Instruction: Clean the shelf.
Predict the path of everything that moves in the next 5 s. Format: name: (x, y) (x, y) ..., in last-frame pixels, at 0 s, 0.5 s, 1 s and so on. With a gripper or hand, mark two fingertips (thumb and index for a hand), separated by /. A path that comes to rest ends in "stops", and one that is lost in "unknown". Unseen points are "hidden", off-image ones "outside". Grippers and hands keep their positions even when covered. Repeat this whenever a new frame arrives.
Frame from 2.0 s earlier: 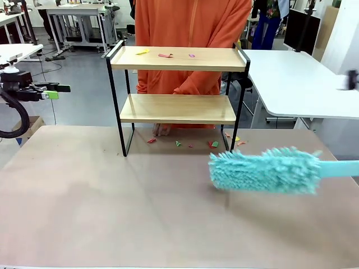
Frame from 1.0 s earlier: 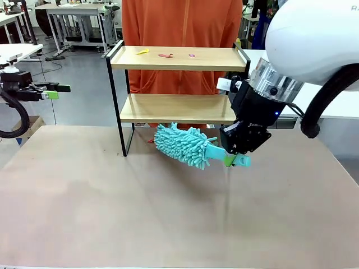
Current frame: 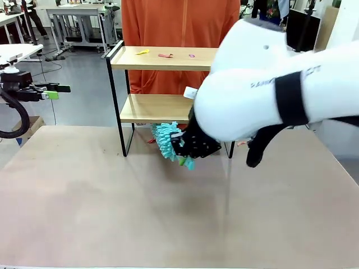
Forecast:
turquoise microfiber duster: (172, 145) (157, 144) (149, 142) (146, 144) (145, 148) (155, 149) (175, 149) (213, 150) (224, 150) (226, 149) (220, 149)
robot's right gripper: (185, 164)/(180, 164) (163, 164)/(159, 163) (150, 160)/(146, 159) (141, 159)/(137, 159) (141, 167)/(137, 166) (144, 166)/(140, 166) (176, 171)/(172, 170) (217, 175)/(213, 174) (232, 175)/(228, 174) (230, 175)/(226, 174) (236, 172)/(231, 172)

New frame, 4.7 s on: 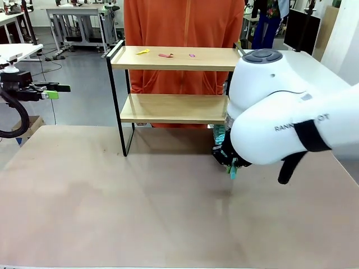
turquoise microfiber duster: (225, 149) (214, 151) (234, 165) (280, 184) (313, 179) (314, 179) (314, 179) (314, 179) (314, 179) (314, 179) (286, 151)
person's hand: outside outside outside outside outside outside outside (195, 27)/(197, 35) (184, 42)/(184, 51) (186, 44)/(183, 51) (194, 40)/(192, 47)
robot's right gripper: (233, 173)/(229, 172) (234, 174)/(230, 174) (264, 191)/(260, 193) outside outside stops

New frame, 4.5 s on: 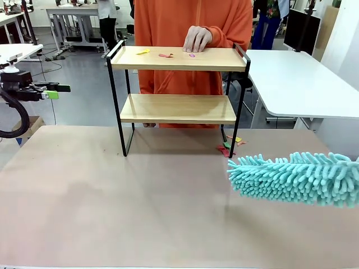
turquoise microfiber duster: (314, 179) (286, 151) (257, 122) (232, 100) (209, 82) (171, 28) hidden hidden (131, 24) (117, 27) (122, 37)
person's hand: (186, 44)/(183, 51) (194, 40)/(192, 47) (202, 35)/(200, 44) outside outside outside outside outside outside outside outside
robot's right gripper: outside outside outside (264, 99)/(256, 99) (262, 99)/(254, 99) (209, 55)/(200, 54) outside outside (130, 36)/(124, 34) (112, 41)/(106, 39) (117, 52)/(112, 50)

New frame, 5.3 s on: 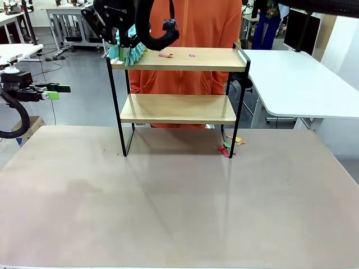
turquoise microfiber duster: (127, 47) (128, 47) (149, 47) (182, 47) (220, 47) (240, 44) (240, 42) (244, 26) (234, 45) (250, 101) (265, 157)
yellow paper scrap: (143, 52) (145, 52) (164, 52) (175, 53) hidden hidden hidden (238, 58) stops
pinkish-red paper strip: (165, 55) (165, 55) (174, 56) (196, 57) (223, 58) hidden (248, 150) stops
small purple paper scrap: (192, 55) (192, 55) (192, 55) (206, 56) (228, 71) (231, 106) stops
robot's right gripper: (121, 59)/(116, 57) (122, 60)/(117, 58) (132, 61)/(127, 59) (176, 62)/(171, 60) (228, 71)/(223, 69) (254, 59)/(249, 58) (250, 64)/(245, 62) (266, 40)/(260, 39) (273, 59)/(268, 59) (307, 130)/(304, 133) (356, 166)/(356, 170)

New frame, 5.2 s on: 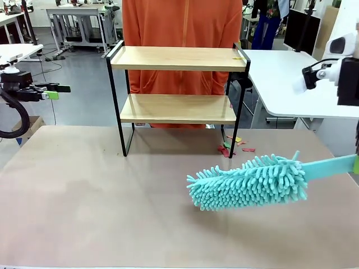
turquoise microfiber duster: (271, 179) (270, 177) (270, 177) (258, 153) (245, 129) (236, 118) (233, 122) (231, 123) (227, 124) stops
robot's left gripper: (60, 97)/(71, 90) (60, 97)/(71, 90) (60, 97)/(71, 90) (60, 97)/(71, 90) (58, 94)/(70, 86) (63, 90)/(77, 81) (78, 107)/(89, 95) (96, 115)/(106, 100) (117, 128)/(125, 110) (144, 134)/(146, 118) (163, 137)/(164, 121)
robot's right gripper: outside outside outside (355, 161)/(356, 165) (307, 122)/(307, 125) (298, 118)/(299, 120) (299, 120)/(300, 123) (295, 121)/(297, 124) (286, 122)/(288, 124) stops

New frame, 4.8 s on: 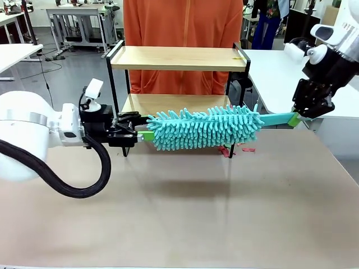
turquoise microfiber duster: (228, 126) (228, 126) (231, 127) (232, 128) (232, 129) (233, 130) (233, 131) (233, 132) (228, 120) (167, 55) (91, 24)
robot's left gripper: (155, 136)/(156, 120) (174, 139)/(176, 122) (185, 139)/(187, 126) (188, 140)/(189, 132) (188, 135)/(189, 132) (188, 135)/(188, 132) (188, 136)/(188, 132) (188, 136)/(188, 132) (185, 129)/(185, 126) (131, 50)/(131, 48) (51, 30)/(48, 29)
robot's right gripper: (288, 123)/(290, 125) (288, 123)/(290, 126) (290, 123)/(292, 125) (291, 123)/(292, 126) (291, 124)/(292, 127) (289, 116)/(299, 131) (299, 96)/(310, 111) outside (355, 63)/outside stops

